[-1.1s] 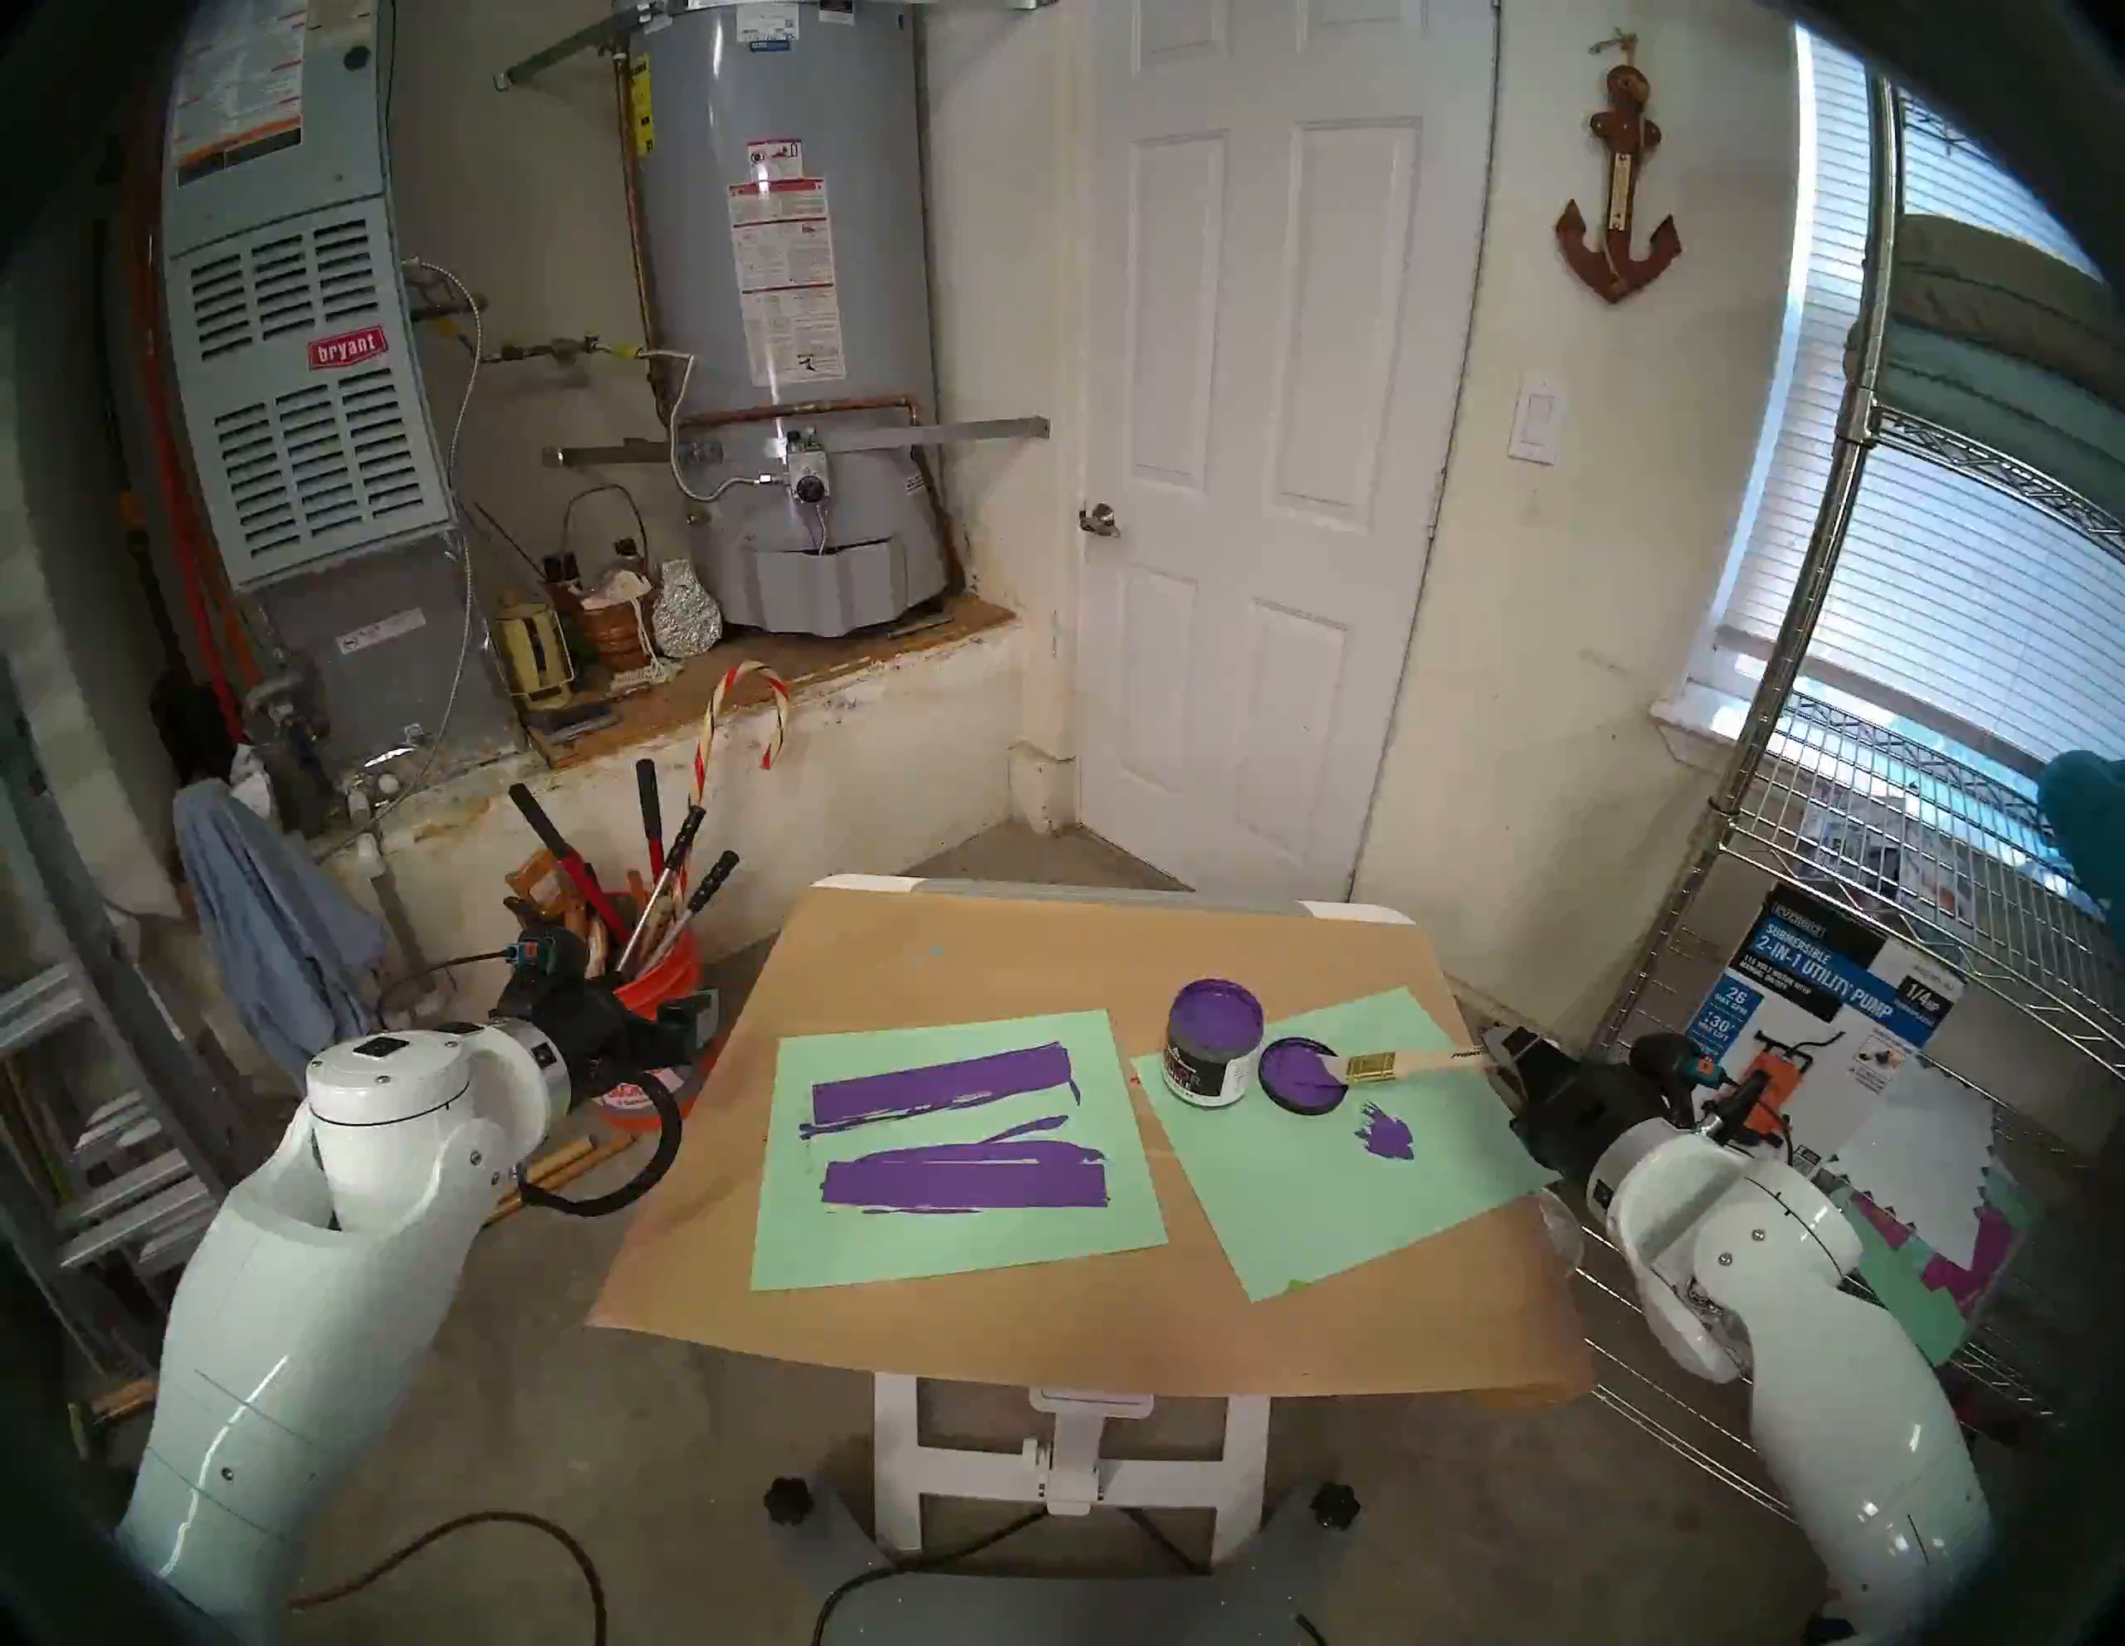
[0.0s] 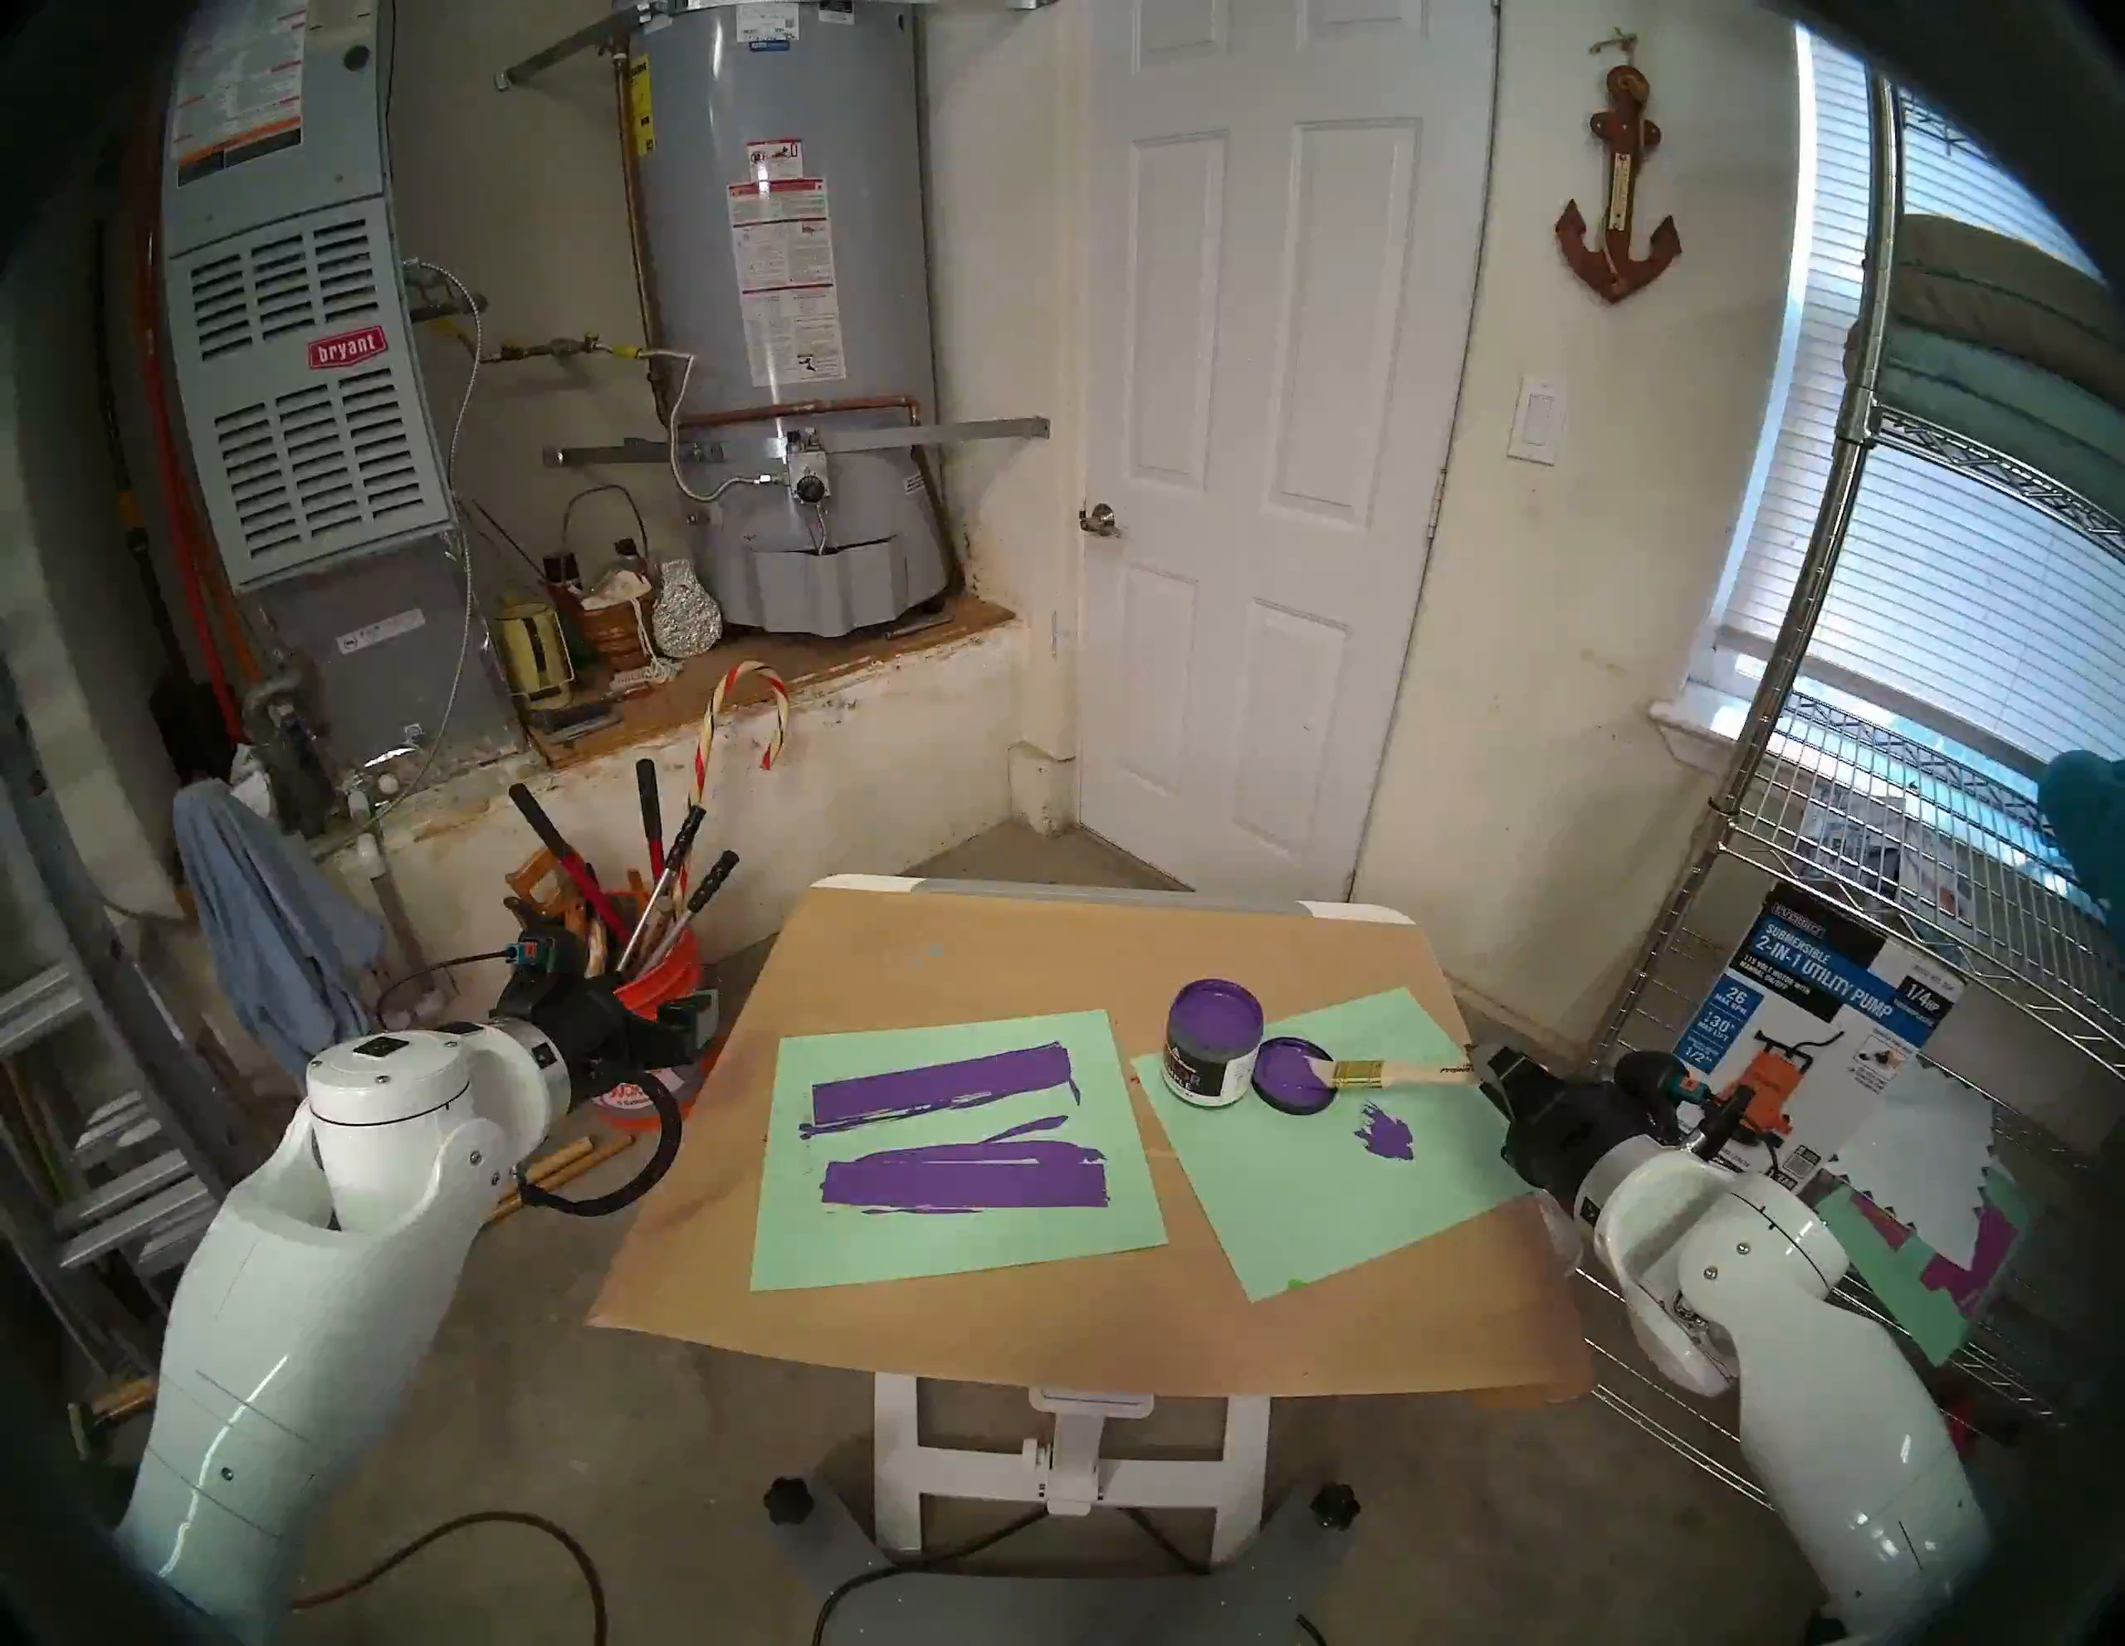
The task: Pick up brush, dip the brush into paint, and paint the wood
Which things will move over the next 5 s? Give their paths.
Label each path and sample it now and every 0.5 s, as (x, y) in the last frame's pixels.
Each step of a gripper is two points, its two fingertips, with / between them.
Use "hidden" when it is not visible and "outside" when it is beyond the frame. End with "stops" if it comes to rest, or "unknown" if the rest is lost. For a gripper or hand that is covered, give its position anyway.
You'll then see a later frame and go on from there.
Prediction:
robot's right gripper: (1473, 1061)/(1464, 1051) (1475, 1076)/(1459, 1058) (1476, 1083)/(1458, 1063) (1488, 1096)/(1452, 1054) (1524, 1111)/(1474, 1053) (1541, 1113)/(1490, 1055) (1568, 1017)/(1508, 969) (1473, 875)/(1388, 857) (1436, 826)/(1331, 836) (1407, 798)/(1295, 812) (1387, 770)/(1273, 781)

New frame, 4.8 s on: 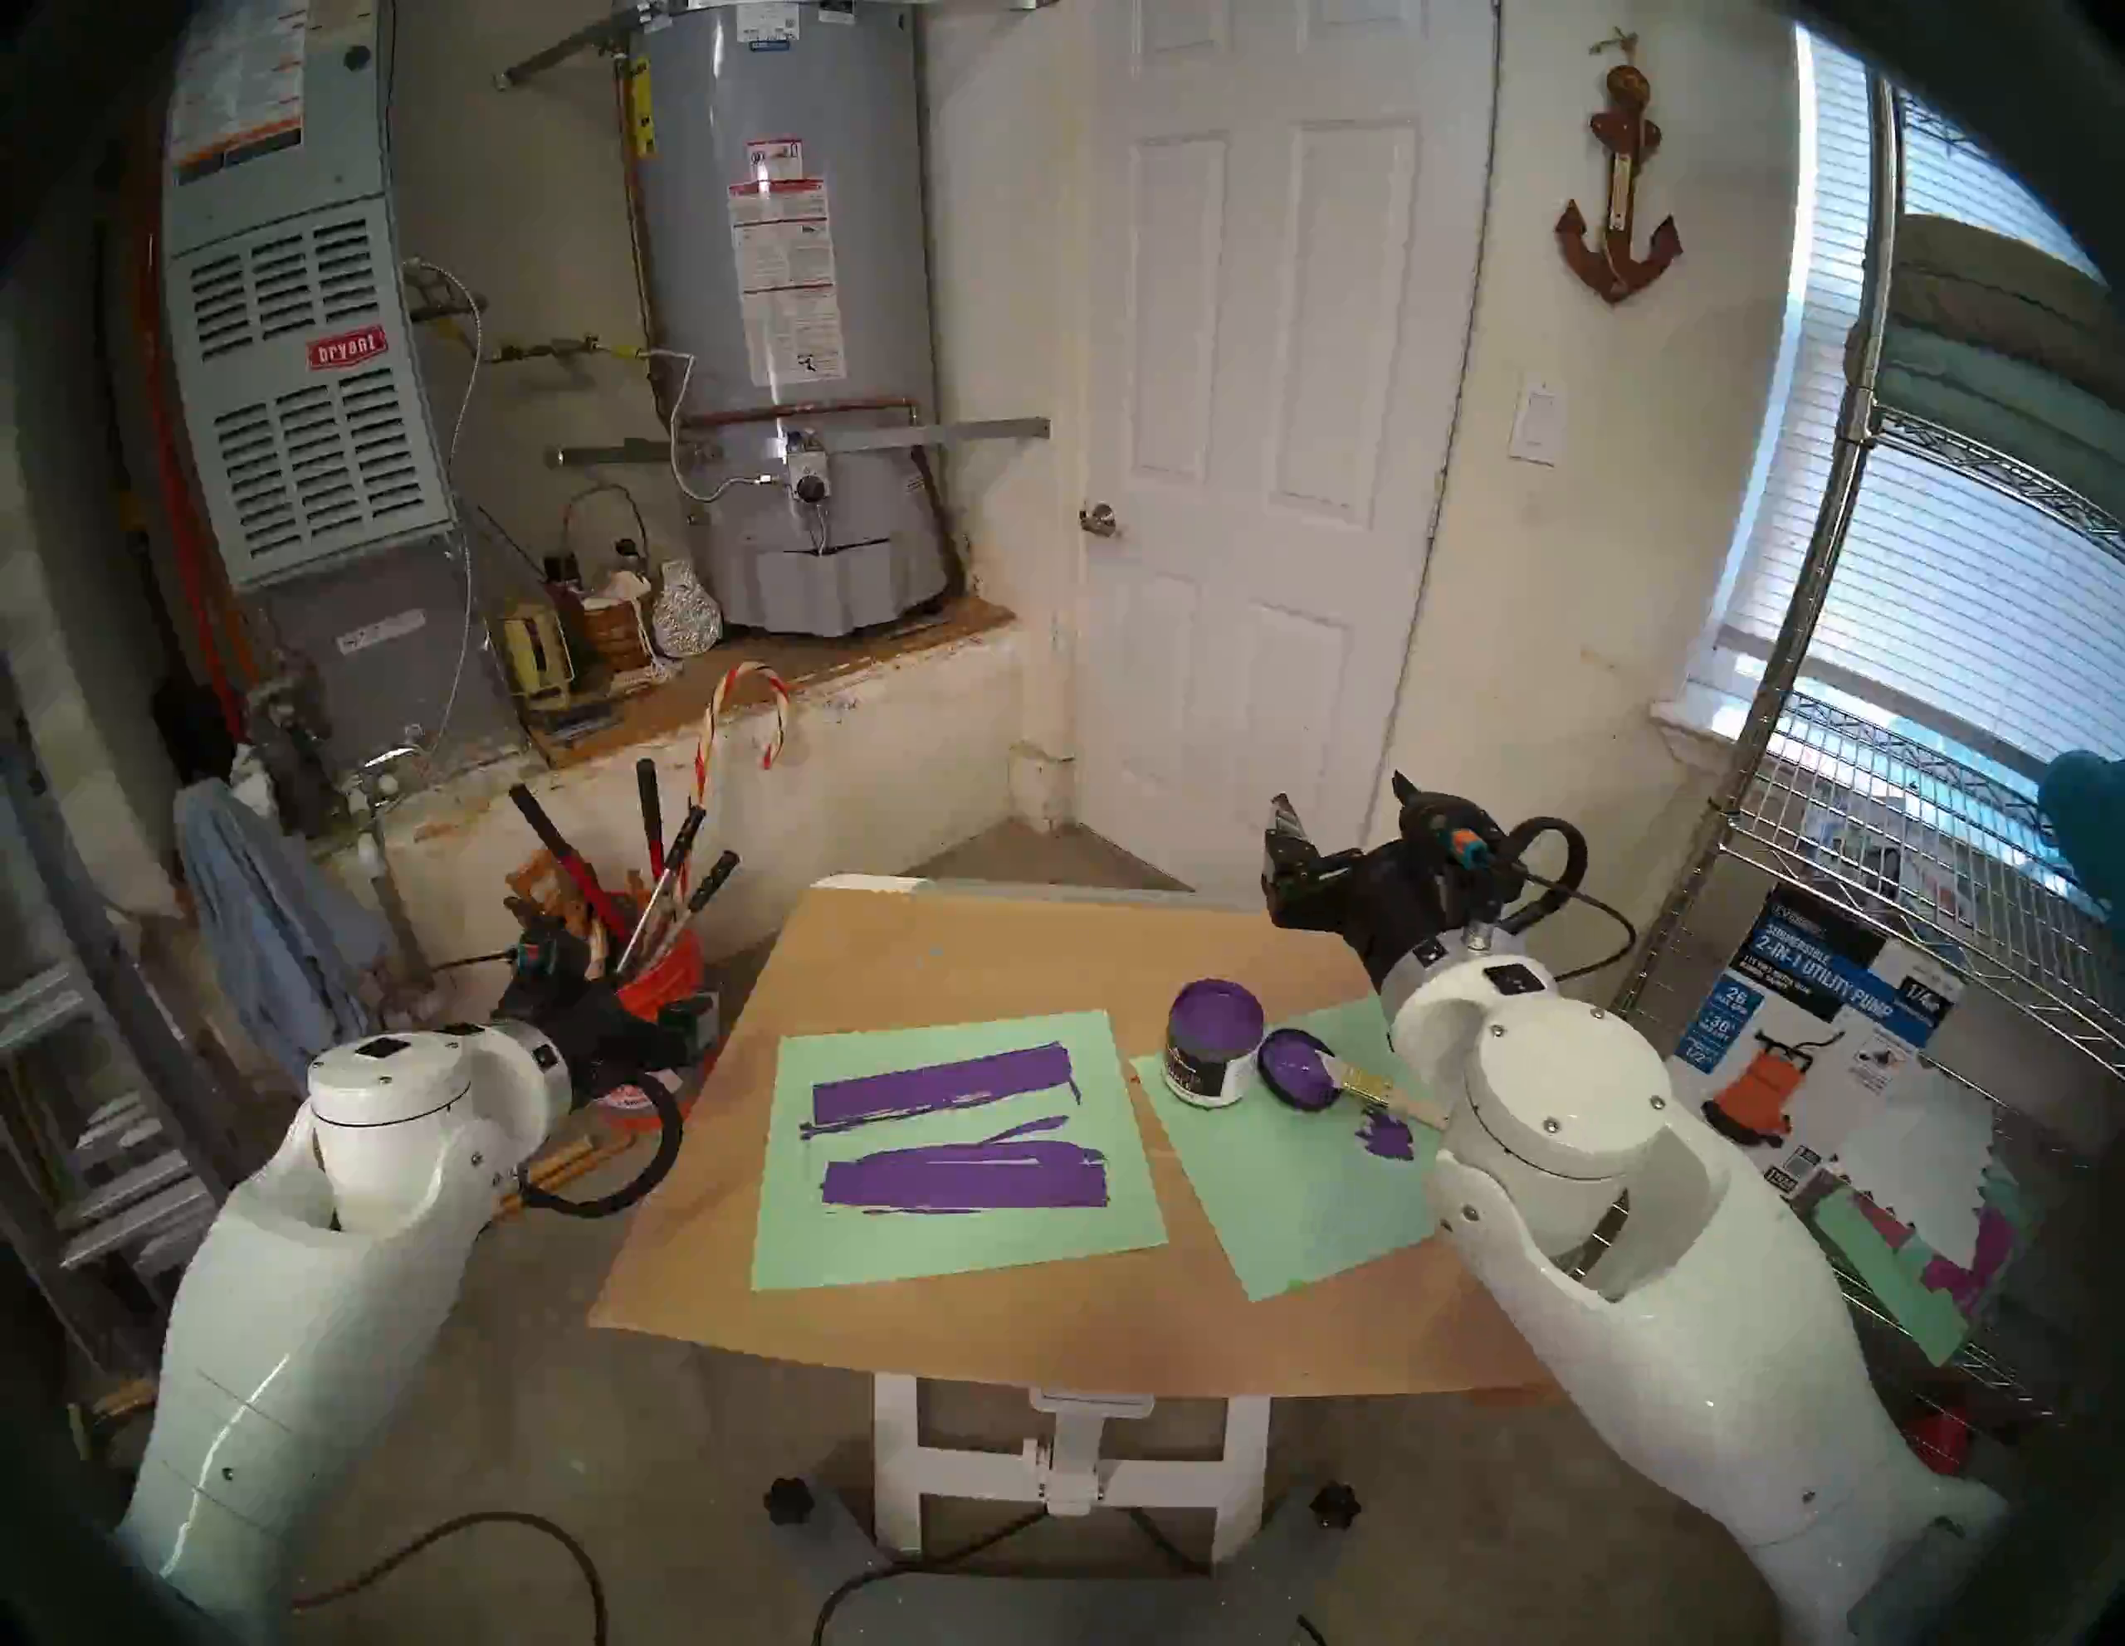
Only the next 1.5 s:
robot's right gripper: (1395, 784)/(1281, 796) (1380, 748)/(1266, 758) (1463, 741)/(1349, 747) unknown

